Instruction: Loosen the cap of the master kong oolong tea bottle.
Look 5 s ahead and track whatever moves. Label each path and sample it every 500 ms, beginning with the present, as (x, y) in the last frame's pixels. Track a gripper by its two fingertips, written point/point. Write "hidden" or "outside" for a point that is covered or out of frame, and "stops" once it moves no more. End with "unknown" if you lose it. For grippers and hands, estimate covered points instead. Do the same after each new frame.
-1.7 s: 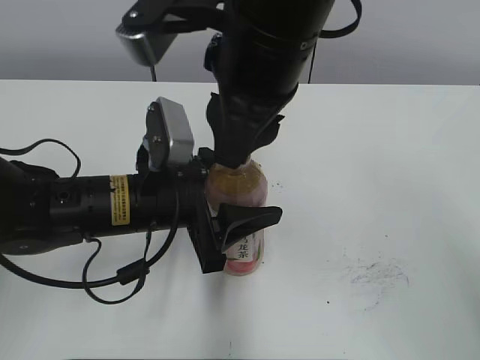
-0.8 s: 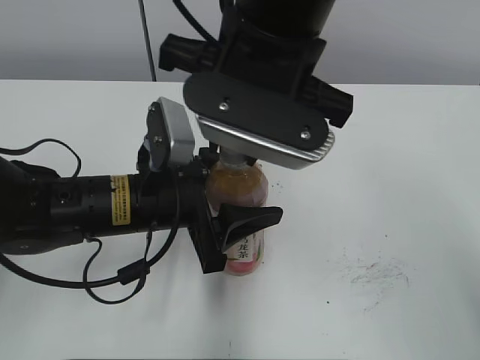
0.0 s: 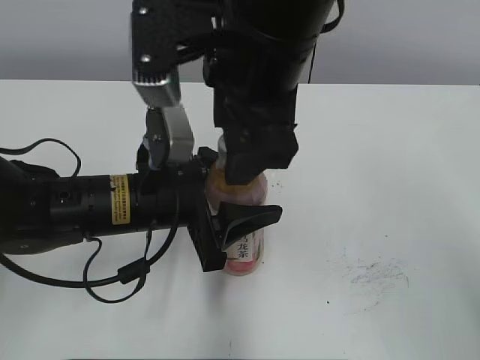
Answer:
robot's right gripper: (237, 176)/(226, 129) (214, 168)/(247, 137) (223, 155)/(254, 139) (230, 158)/(242, 140) (240, 162)/(224, 141) (245, 157)/(217, 147) (247, 153)/(218, 145) (248, 149)/(219, 142) (249, 144)/(220, 137) (247, 145)/(218, 138) (238, 139)/(220, 137)

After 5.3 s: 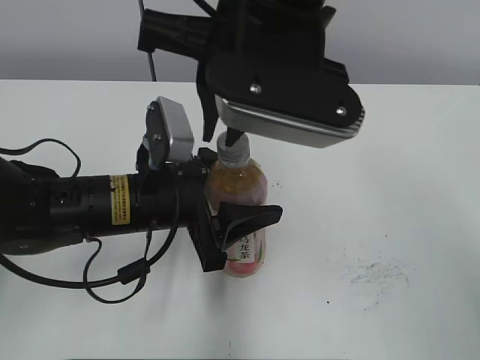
robot's right gripper: (225, 135)/(209, 132) (239, 141)/(215, 114) (215, 146)/(232, 116) (212, 154)/(236, 133) (220, 144)/(243, 124) (223, 154)/(245, 136) (232, 154)/(238, 134) (238, 145)/(233, 137) (243, 159)/(226, 126) (233, 161)/(231, 131) (232, 159)/(232, 134)

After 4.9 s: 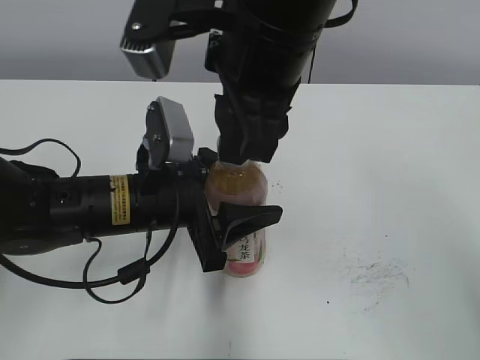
white bottle cap: (233, 146) (233, 146) (234, 148) (235, 148) (236, 138) (268, 114) (309, 117) (350, 186) (387, 250) stops
robot's left gripper: (265, 180)/(278, 209) (265, 179)/(278, 209) (266, 180)/(278, 210) (266, 180)/(279, 210) (266, 180)/(279, 210) (266, 180)/(279, 210) (266, 180)/(279, 210) (262, 173)/(276, 200) (259, 168)/(275, 193) (258, 167)/(274, 193) (258, 161)/(277, 191)
robot's right gripper: (232, 158)/(232, 133) (235, 161)/(234, 139) (244, 160)/(227, 140) (248, 152)/(221, 142) (250, 148)/(221, 140) (263, 126)/(237, 114) (343, 126)/(339, 108) (394, 238)/(405, 227) (378, 262)/(397, 245) (383, 209)/(413, 190) (395, 178)/(428, 159)

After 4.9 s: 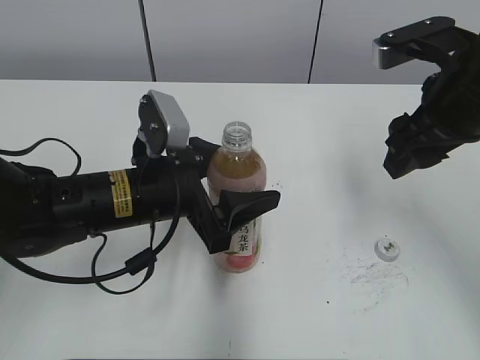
robot's left gripper: (257, 163)/(276, 193) (254, 125)/(279, 160) (233, 69)/(263, 104) (110, 57)/(155, 76) outside/(16, 193) outside stops
robot's right gripper: (395, 177)/(428, 158) (397, 180)/(430, 161) (401, 186)/(436, 168) (414, 181)/(451, 164) (474, 181)/outside outside outside stops

